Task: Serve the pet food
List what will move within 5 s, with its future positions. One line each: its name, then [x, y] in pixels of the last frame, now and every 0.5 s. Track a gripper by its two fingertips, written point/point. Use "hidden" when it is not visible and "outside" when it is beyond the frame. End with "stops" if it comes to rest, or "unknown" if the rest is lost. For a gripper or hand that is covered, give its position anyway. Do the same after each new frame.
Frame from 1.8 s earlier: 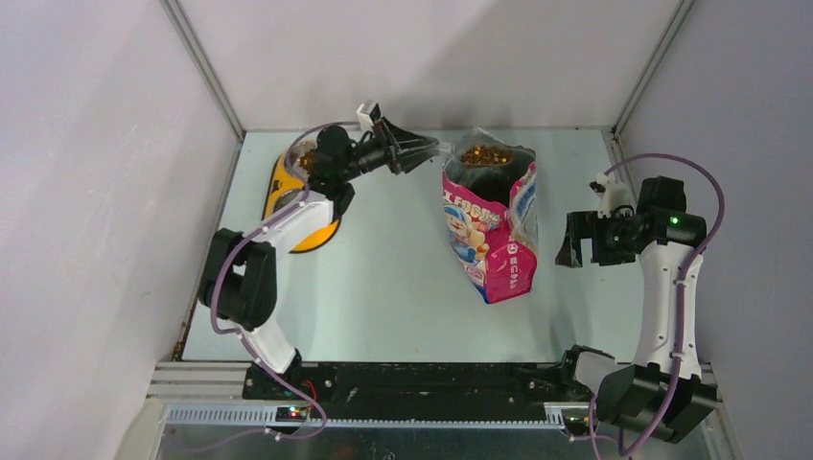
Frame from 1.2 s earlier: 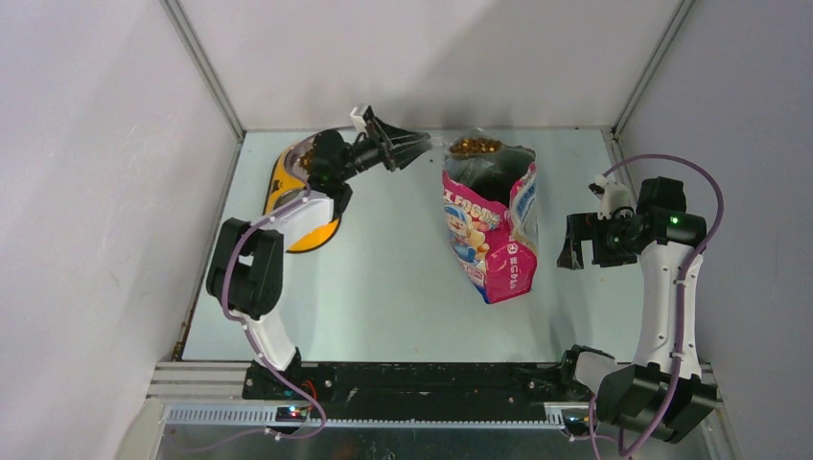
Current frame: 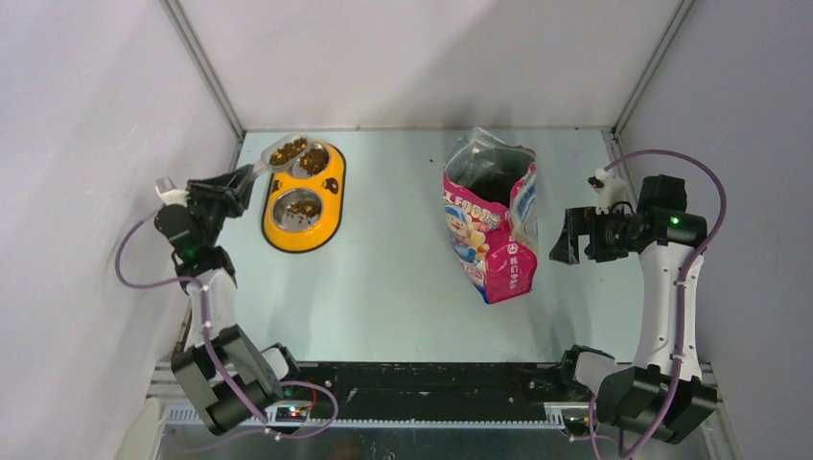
clear plastic scoop: [278, 158] [267, 200] [269, 206] [271, 212] [274, 213] [276, 209] [294, 189] [361, 152] [449, 140] [483, 158] hidden
robot's left gripper: [251, 170]/[249, 165] [245, 209]/[245, 203] [241, 221]/[242, 215] [245, 218]/[247, 212] [256, 214]/[259, 209] [262, 198]/[268, 195] [264, 197]/[271, 195] [343, 137]/[350, 142] [440, 118]/[446, 124] [477, 169]/[482, 174] [482, 196]/[487, 201]

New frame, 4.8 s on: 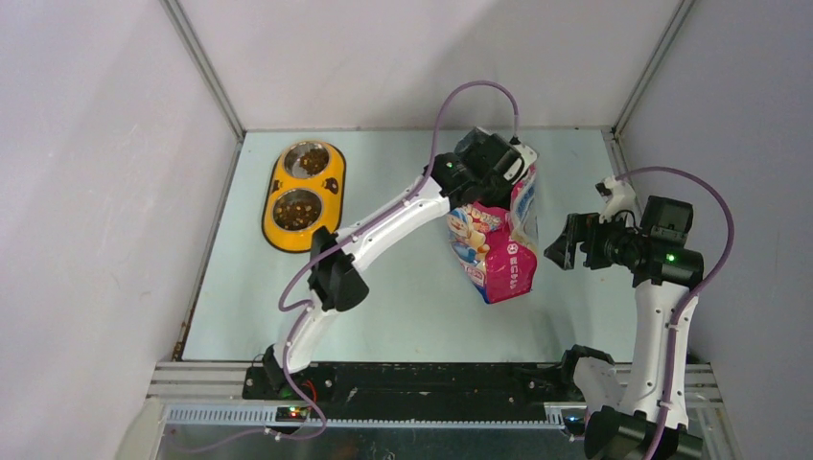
clear plastic scoop: hidden hidden hidden hidden hidden hidden hidden [489, 181] [482, 170] [478, 158] [467, 150]
robot's left gripper: [484, 198]/[489, 203] [477, 183]/[483, 188] [479, 199]/[484, 204] [484, 215]/[489, 219] [497, 226]/[502, 229] [500, 210]/[505, 210] [485, 193]/[488, 191] [464, 158]/[466, 154] [451, 160]/[453, 155] [449, 143]/[449, 137] [449, 148]/[448, 142]
robot's right gripper: [546, 251]/[579, 246] [544, 253]/[576, 248] [544, 253]/[576, 247] [543, 253]/[576, 247] [544, 253]/[577, 247] [547, 253]/[581, 248] [552, 257]/[587, 251] [558, 260]/[593, 254] [560, 262]/[595, 256] stops

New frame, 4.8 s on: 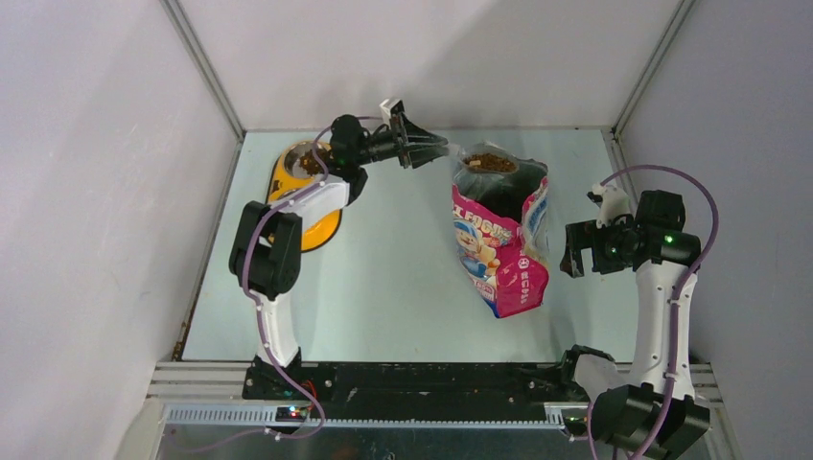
clear plastic scoop: [478, 159] [449, 136] [389, 115] [331, 112] [301, 126] [278, 144] [264, 157] [268, 160] [272, 163] [274, 160] [276, 152]
robot's left gripper: [448, 148]/[448, 142] [428, 134]/[426, 128] [358, 109]/[355, 103] [299, 112]/[296, 107] [260, 139]/[257, 134] [244, 153]/[242, 148] [241, 166]/[241, 160] [248, 162]/[249, 157] [252, 159]/[255, 155] [256, 162]/[259, 157] [263, 152]/[268, 148]

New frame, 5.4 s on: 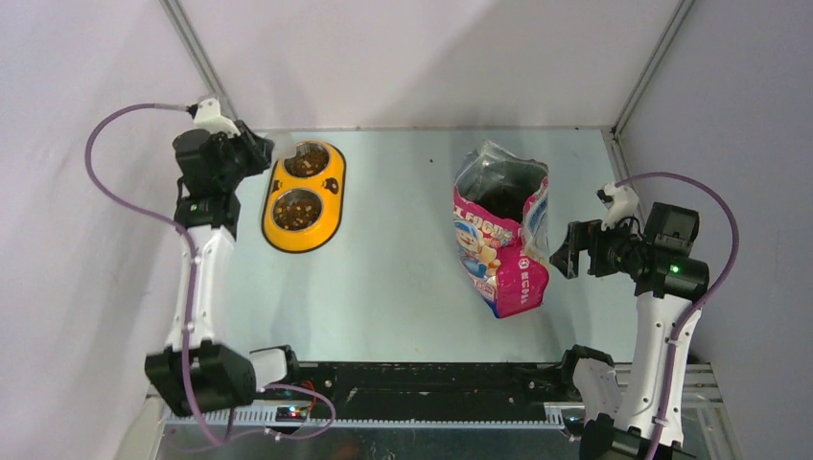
clear plastic scoop: [278, 146] [318, 216] [361, 281] [381, 288] [395, 304] [384, 304] [373, 304] stops
robot's left gripper: [263, 144]/[270, 142] [294, 203]/[301, 205] [343, 269]/[347, 270] [364, 268]/[367, 268] [375, 284]/[377, 282] [363, 294]/[372, 288] [334, 285]/[350, 275] [319, 263]/[344, 252] [314, 253]/[341, 254] [308, 237]/[336, 251] [318, 247]/[341, 262]
robot's right gripper: [552, 258]/[587, 251] [550, 248]/[585, 242] [548, 244]/[582, 239] [549, 243]/[583, 238] [549, 236]/[581, 233] [548, 237]/[581, 234] [546, 238]/[578, 235] [546, 240]/[578, 235] [560, 210]/[599, 199] [515, 214]/[535, 191] [498, 225]/[506, 208]

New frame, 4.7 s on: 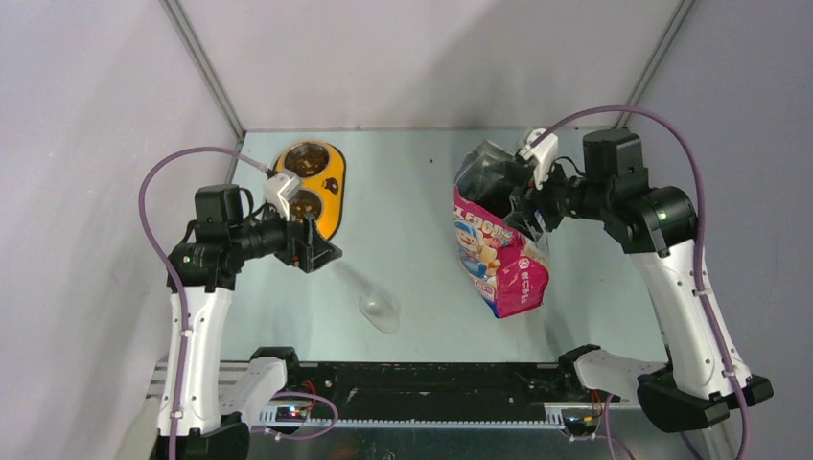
pink and blue cat food bag: [502, 229] [502, 229] [504, 231] [502, 249] [502, 253] [502, 253] [499, 254] [491, 256] [483, 258] [470, 258] [458, 259]
robot's left gripper: [317, 236]/[341, 251] [319, 250]/[341, 265] [322, 223]/[344, 233] [367, 174]/[388, 199] [426, 165]/[435, 199] [455, 160]/[457, 195] [429, 165]/[437, 197] [342, 174]/[363, 208] [318, 196]/[342, 226] [325, 214]/[345, 246] [347, 224]/[360, 259]
robot's right gripper: [504, 220]/[520, 197] [500, 225]/[503, 219] [507, 244]/[507, 244] [524, 269]/[524, 269] [534, 274]/[546, 235] [537, 209]/[564, 194] [504, 186]/[519, 173] [492, 189]/[492, 189] [464, 193]/[464, 193] [429, 201]/[429, 201] [415, 190]/[415, 172]

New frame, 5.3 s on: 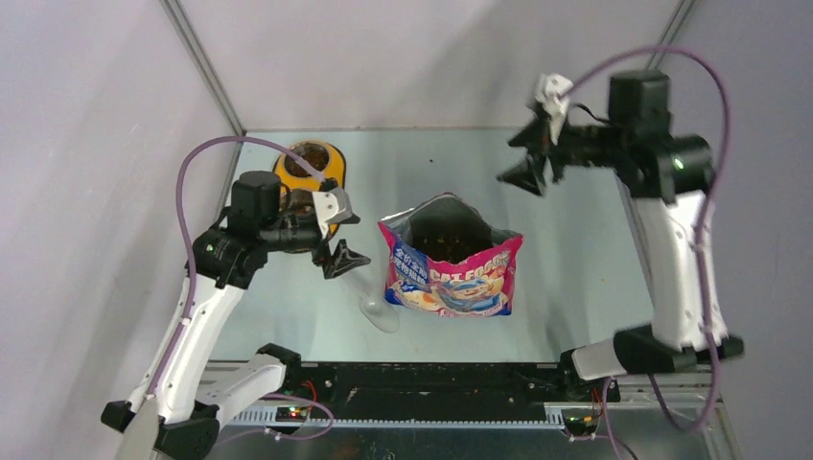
robot's left gripper: [361, 222]/[371, 259] [388, 207]/[392, 245] [398, 230]/[398, 244] [384, 227]/[384, 227] [384, 232]/[384, 232] [383, 229]/[385, 240] [412, 228]/[412, 237] [407, 225]/[407, 225] [397, 226]/[397, 226] stops
robot's right gripper: [496, 178]/[505, 146] [519, 260]/[527, 223] [502, 252]/[504, 227] [517, 234]/[517, 234] [513, 233]/[514, 225] [491, 241]/[492, 221] [490, 241]/[490, 226] [502, 224]/[502, 224] [477, 241]/[477, 224] [438, 229]/[440, 211] [422, 232]/[423, 214]

